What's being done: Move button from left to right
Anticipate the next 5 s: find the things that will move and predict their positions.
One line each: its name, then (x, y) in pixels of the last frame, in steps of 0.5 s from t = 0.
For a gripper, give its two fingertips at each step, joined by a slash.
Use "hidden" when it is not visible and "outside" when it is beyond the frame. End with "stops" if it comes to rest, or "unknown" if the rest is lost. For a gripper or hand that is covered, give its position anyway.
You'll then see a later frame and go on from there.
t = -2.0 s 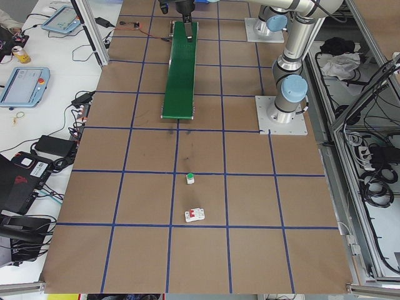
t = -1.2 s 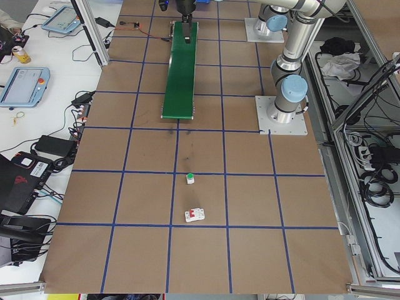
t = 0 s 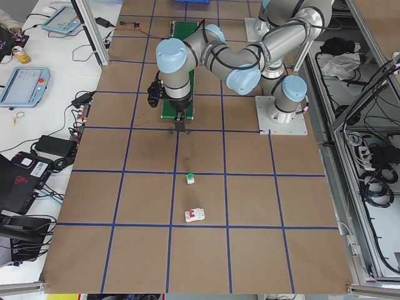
white push button with green cap: (190, 179) (190, 179) (190, 179) (190, 179) (190, 179) (190, 179) (190, 179) (189, 174) (187, 159) (184, 143) (181, 125)
left gripper: (180, 131)/(181, 125) (186, 166)/(186, 159) (188, 178)/(188, 170) (188, 183)/(188, 173) (188, 188)/(188, 176) (189, 188)/(189, 177) (189, 189)/(189, 179) (189, 183)/(189, 174) (186, 166)/(187, 159) (183, 148)/(186, 143) (178, 129)/(184, 124)

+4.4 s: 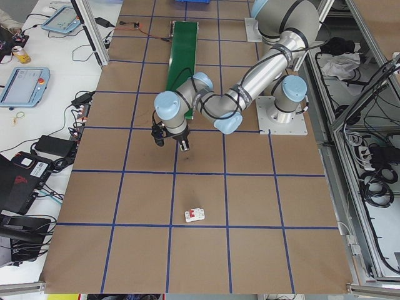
white push button with green cap: (184, 146) (181, 127) (177, 108) (175, 95) (175, 99) (176, 102) (176, 102) (177, 102) hidden hidden (180, 77)
left gripper: (184, 151)/(186, 146) (179, 131)/(184, 126) (174, 111)/(182, 107) (171, 98)/(180, 94) (171, 102)/(181, 98) (171, 104)/(181, 100) (171, 105)/(182, 102) (172, 106)/(182, 103) (171, 107)/(184, 105) (171, 104)/(183, 101) (173, 93)/(178, 87)

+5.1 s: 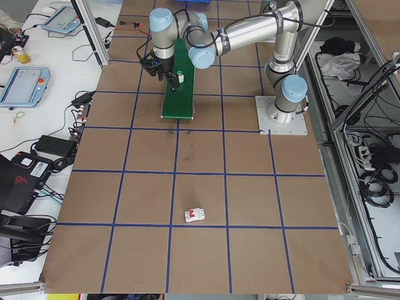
white push button with green cap: (180, 77) (180, 70) (181, 64) (181, 57) (182, 51) (183, 45) (183, 40) (184, 35) hidden hidden hidden
left gripper: (173, 91)/(177, 85) (174, 72)/(178, 66) (175, 52)/(178, 47) (176, 38)/(179, 33) (178, 39)/(180, 33) stops
right gripper: outside outside outside outside (182, 24)/(182, 19) (182, 25)/(182, 20) (182, 29)/(182, 24) (183, 33)/(183, 28) outside outside outside

